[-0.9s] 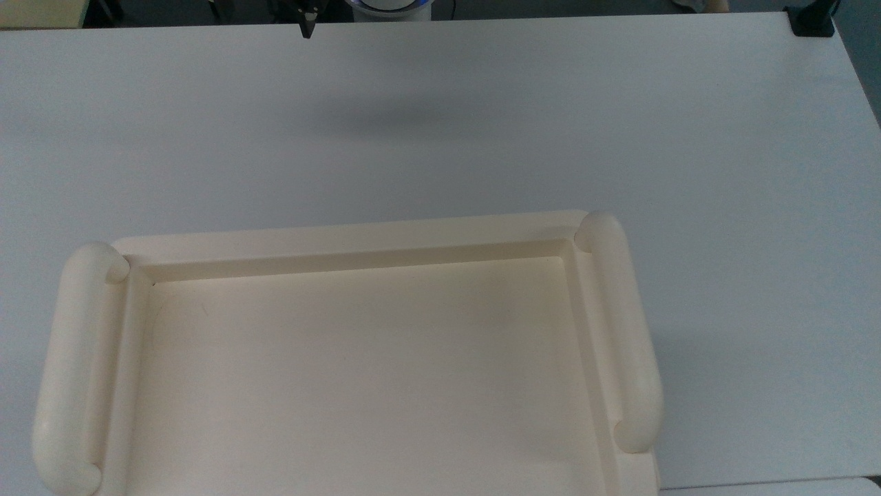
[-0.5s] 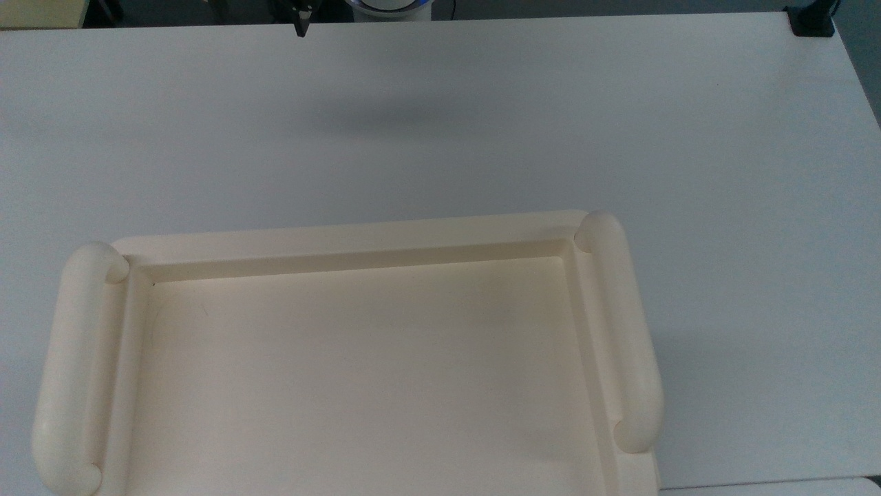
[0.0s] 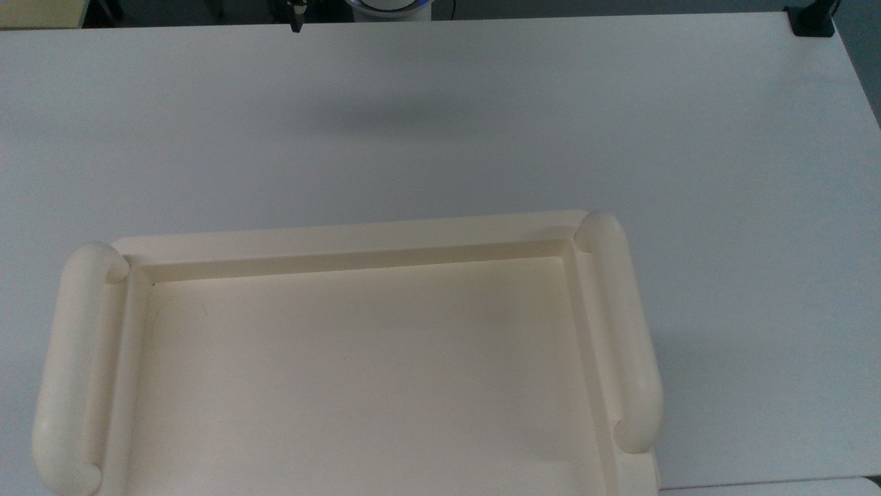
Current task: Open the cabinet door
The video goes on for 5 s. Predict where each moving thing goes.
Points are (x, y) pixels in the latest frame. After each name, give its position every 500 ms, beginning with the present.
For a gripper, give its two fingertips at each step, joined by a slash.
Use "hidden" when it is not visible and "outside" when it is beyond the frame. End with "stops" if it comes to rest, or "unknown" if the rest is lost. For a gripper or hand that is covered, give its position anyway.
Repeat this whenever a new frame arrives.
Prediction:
gripper: (226, 19)/(299, 33) (222, 20)/(296, 31) (223, 29)/(297, 36) (247, 102)/(321, 110) (248, 106)/(323, 113) (354, 155)/(444, 148) (442, 229)/(533, 218) (458, 269)/(543, 260) (466, 284)/(541, 276) (483, 289)/(525, 285) (484, 290)/(518, 287)

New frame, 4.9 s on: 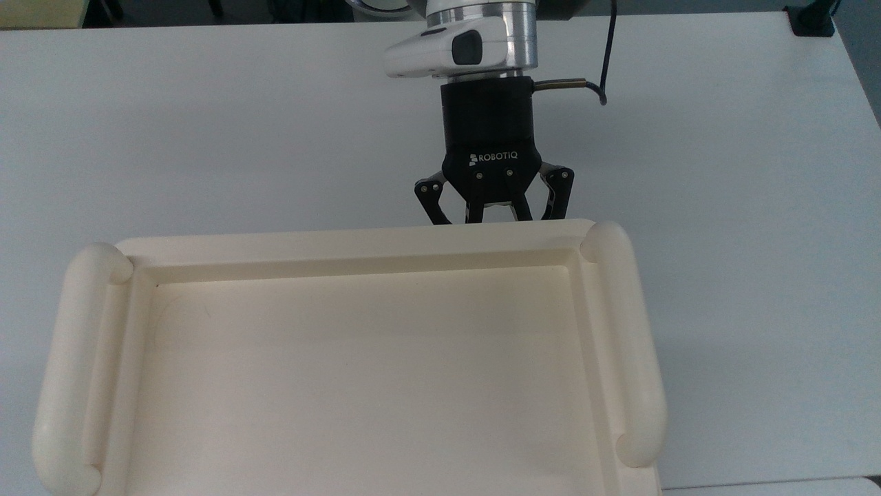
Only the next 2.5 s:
cream cabinet door: hidden hidden hidden (354, 232) (296, 187) (227, 168)
gripper: (484, 290)/(519, 286) (487, 289)/(516, 287) (483, 258)/(503, 256) (437, 178)/(460, 175) (278, 78)/(351, 78) (248, 32)/(328, 38)

